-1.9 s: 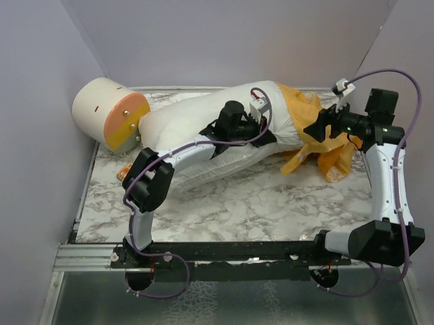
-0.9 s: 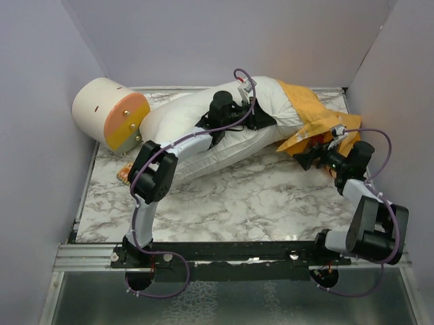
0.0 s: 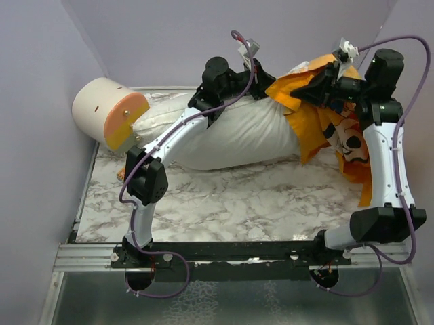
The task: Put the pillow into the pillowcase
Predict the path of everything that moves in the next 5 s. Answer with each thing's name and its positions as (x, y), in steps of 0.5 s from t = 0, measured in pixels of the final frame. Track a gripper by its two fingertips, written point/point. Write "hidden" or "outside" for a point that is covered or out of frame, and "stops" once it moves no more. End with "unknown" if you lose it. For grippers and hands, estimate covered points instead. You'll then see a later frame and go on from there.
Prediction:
white pillow: (229, 126) (220, 132) (222, 125) (224, 123) (227, 122) (232, 117) (235, 113) stops
orange pillowcase: (327, 122) (314, 137) (315, 134) (315, 131) (315, 131) (319, 131) (323, 132) stops
robot's left gripper: (285, 85)/(285, 85) (274, 100)/(275, 100) (224, 58)/(242, 65) (172, 114)/(194, 121) (144, 127)/(170, 128) (179, 115)/(179, 115) (178, 106)/(179, 106) stops
robot's right gripper: (289, 93)/(290, 92) (275, 112)/(276, 111) (274, 106)/(279, 100) (277, 102)/(282, 96) (276, 103)/(282, 97) (287, 98)/(296, 90) (323, 125)/(337, 119) (319, 143)/(333, 138) (323, 145)/(325, 144) (316, 138)/(327, 133) (328, 132)/(330, 132)

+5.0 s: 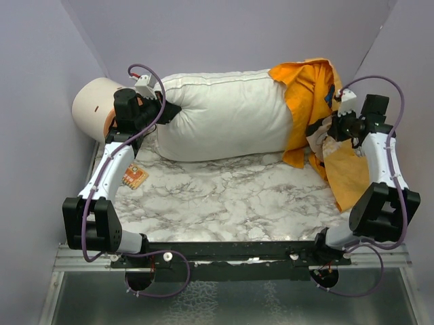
white pillow: (236, 113) (237, 114) (237, 114) (237, 114) (234, 116) (219, 127) (228, 125) (228, 124) (227, 124) (227, 124) (229, 134)
orange pillowcase: (325, 130) (327, 125) (327, 122) (325, 120) (319, 117) (293, 114) (308, 112) (307, 108) (306, 105) (306, 108) (305, 114)
robot's left gripper: (181, 107)/(181, 107) (182, 110)/(182, 110) (183, 111)/(183, 111) (184, 111)/(184, 111) (185, 108)/(185, 108) (186, 111)/(186, 111) (185, 120)/(186, 120) (184, 120)/(184, 120) (184, 120)/(185, 120) (183, 116)/(183, 116) (170, 121)/(185, 120)
robot's right gripper: (329, 132)/(330, 131) (351, 74)/(375, 65) (282, 125)/(298, 110) (295, 127)/(310, 118) (279, 92)/(280, 91) (246, 108)/(248, 106) (277, 127)/(290, 110) (278, 158)/(293, 146) (279, 146)/(286, 142) (270, 119)/(270, 118) (266, 134)/(270, 129)

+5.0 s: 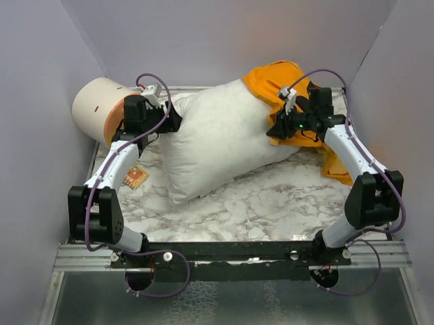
white pillow: (229, 134) (229, 131) (229, 130) (229, 122) (230, 119) (227, 127) (220, 125) (214, 122) (212, 122) (210, 122) (208, 124)
orange pillowcase: (305, 114) (304, 116) (304, 116) (306, 114) (313, 109) (316, 102) (308, 98) (302, 96) (301, 96) (301, 98) (308, 112)
robot's left gripper: (171, 121)/(185, 120) (151, 110)/(172, 113) (239, 153)/(245, 177) (238, 140)/(238, 149) (237, 125)/(237, 125) (231, 114)/(231, 114) (203, 103)/(204, 103) (199, 103)/(199, 103) (199, 103)/(199, 103) (196, 103)/(196, 103) (192, 100)/(192, 100)
robot's right gripper: (266, 133)/(269, 129) (283, 141)/(292, 126) (301, 142)/(310, 132) (302, 143)/(310, 133) (303, 143)/(313, 133) (313, 127)/(326, 120) (304, 113)/(311, 109) (287, 93)/(297, 87) (283, 84)/(292, 79) (278, 91)/(279, 91) (271, 105)/(271, 104)

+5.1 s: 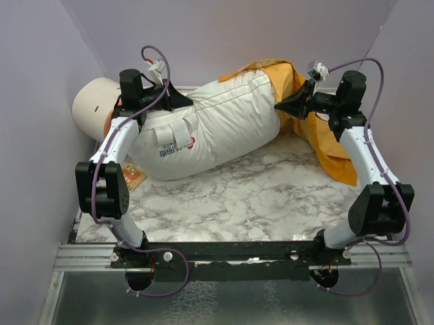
white pillow: (207, 125) (218, 129) (218, 131) (218, 129) (218, 125) (217, 120) (216, 117) (216, 114) (216, 112) (220, 103) (221, 91)
orange pillowcase: (310, 115) (323, 134) (324, 135) (326, 136) (327, 136) (323, 135) (319, 134) (318, 133) (317, 131) (312, 124) (300, 116)
robot's left gripper: (193, 101)/(193, 101) (202, 98)/(211, 100) (197, 74)/(211, 81) (277, 102)/(284, 109) (277, 95)/(277, 95) (287, 104)/(287, 104) (278, 97)/(279, 98) (234, 82)/(243, 88) (247, 142)/(252, 165) (248, 122)/(251, 132) (259, 115)/(259, 115)
robot's right gripper: (274, 106)/(274, 105) (289, 111)/(290, 111) (292, 116)/(293, 115) (293, 116)/(293, 116) (298, 99)/(298, 99) (282, 107)/(282, 107) (272, 119)/(273, 119) (276, 110)/(279, 106) (292, 111)/(299, 99) (295, 136)/(302, 126) (292, 135)/(303, 128)

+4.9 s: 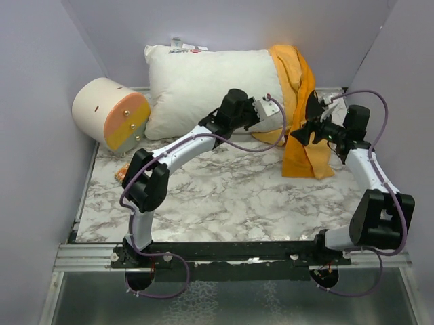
white pillow: (221, 91) (221, 91) (221, 91) (221, 91) (221, 91) (221, 91) (221, 93) (223, 99) (225, 106) (227, 112) (228, 118)
orange pillowcase: (300, 116) (300, 115) (300, 108) (309, 100) (309, 98) (308, 97) (307, 97) (309, 99) (310, 101) (312, 104) (314, 112)
robot's left gripper: (260, 113)/(260, 113) (229, 135)/(235, 139) (199, 133)/(219, 145) (198, 136)/(217, 145) (162, 123)/(181, 119) (155, 116)/(175, 115) (174, 117)/(174, 117) (194, 137)/(194, 137) (194, 141)/(194, 141) (201, 145)/(201, 145) (209, 156)/(209, 156)
robot's right gripper: (291, 132)/(302, 125) (296, 124)/(309, 120) (315, 119)/(317, 119) (316, 104)/(338, 91) (272, 125)/(285, 113) (275, 124)/(288, 112) (282, 120)/(296, 110) (293, 112)/(303, 108) (304, 108)/(312, 105) (288, 112)/(288, 111) (288, 130)/(289, 129)

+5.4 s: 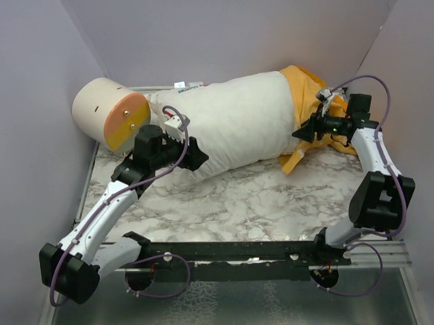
white pillow: (229, 123) (232, 120) (234, 118) (234, 112) (242, 109) (248, 116) (268, 147) (255, 182) (239, 167) (240, 165) (241, 164)
orange pillowcase: (315, 118) (321, 119) (325, 119) (325, 116) (328, 114) (329, 116) (339, 112) (327, 128) (307, 114) (309, 116) (311, 118)
robot's left gripper: (195, 150)/(209, 157) (235, 150)/(248, 169) (249, 141)/(247, 164) (248, 137)/(248, 138) (260, 118)/(260, 118) (272, 135)/(272, 135) (289, 117)/(289, 117) (247, 137)/(247, 137) (228, 119)/(230, 119) (171, 81)/(193, 88) (175, 155)/(191, 157)
robot's right gripper: (293, 134)/(298, 128) (317, 144)/(322, 140) (304, 160)/(311, 163) (295, 158)/(296, 159) (280, 136)/(280, 135) (283, 148)/(283, 148) (304, 88)/(304, 87) (266, 114)/(267, 113) (279, 122)/(295, 103) (291, 125)/(314, 112) (298, 123)/(303, 120)

